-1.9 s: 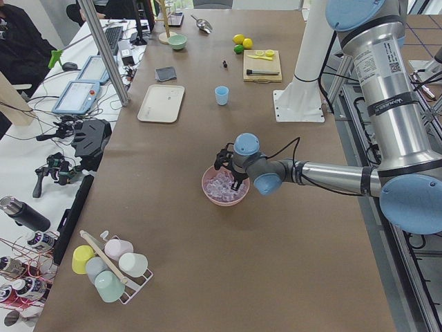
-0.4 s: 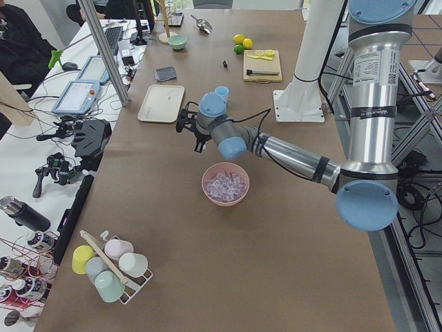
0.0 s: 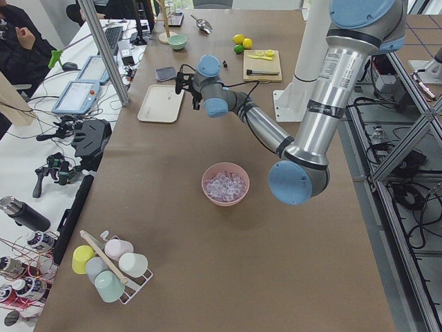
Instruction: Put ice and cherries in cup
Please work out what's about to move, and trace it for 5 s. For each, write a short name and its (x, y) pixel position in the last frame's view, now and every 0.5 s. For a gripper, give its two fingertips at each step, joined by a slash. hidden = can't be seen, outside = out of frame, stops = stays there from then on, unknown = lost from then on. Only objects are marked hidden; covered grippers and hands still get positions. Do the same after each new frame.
clear ice cube: (196, 109) (211, 93) hidden hidden hidden hidden hidden hidden hidden hidden hidden
robot's left gripper: (194, 107)/(194, 102) (209, 85)/(209, 81) (215, 86)/(215, 82) (217, 88)/(217, 84) (220, 93)/(221, 80) (212, 94)/(214, 80) (192, 109)/(196, 93) (184, 114)/(190, 97) stops
robot's right gripper: outside outside outside outside outside (207, 8)/(206, 3) (209, 34)/(205, 28) (219, 56)/(212, 51) (221, 64)/(212, 60) (225, 62)/(216, 59) (226, 61)/(216, 57)

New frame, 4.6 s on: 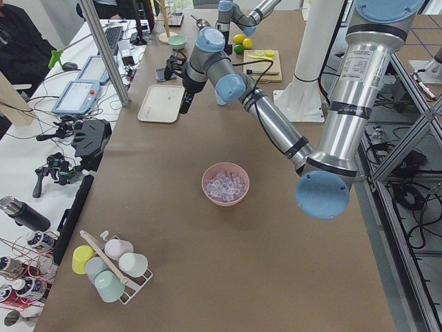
robot's left gripper: (182, 113)/(188, 95) (183, 114)/(189, 97) (185, 116)/(190, 98) (185, 117)/(190, 99) (186, 118)/(191, 100) (186, 118)/(191, 100) (186, 118)/(191, 100) (185, 119)/(191, 101) (185, 120)/(190, 102) (185, 121)/(190, 104) (189, 124)/(194, 106)
robot's right gripper: (226, 62)/(216, 59) (226, 61)/(216, 57) (226, 62)/(217, 59) (225, 63)/(218, 60) (222, 63)/(221, 62) (222, 62)/(221, 62) (219, 58)/(218, 58) (214, 57)/(214, 57) (219, 61)/(218, 61) (228, 75)/(227, 75) (229, 78)/(228, 78)

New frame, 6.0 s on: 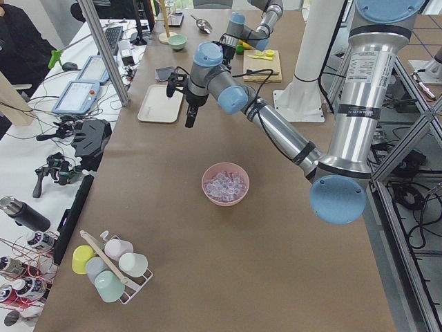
robot's left gripper: (188, 127)/(192, 109) (187, 127)/(192, 109) (187, 127)/(191, 109) (185, 130)/(190, 112) (177, 148)/(180, 130) (171, 169)/(176, 152) (172, 196)/(178, 174) (184, 228)/(188, 203) (189, 235)/(192, 209) stops
robot's right gripper: (219, 82)/(218, 82) (220, 85)/(219, 85) (223, 85)/(218, 82) (217, 73)/(212, 69) (205, 50)/(202, 44) (207, 19)/(204, 12) outside outside stops

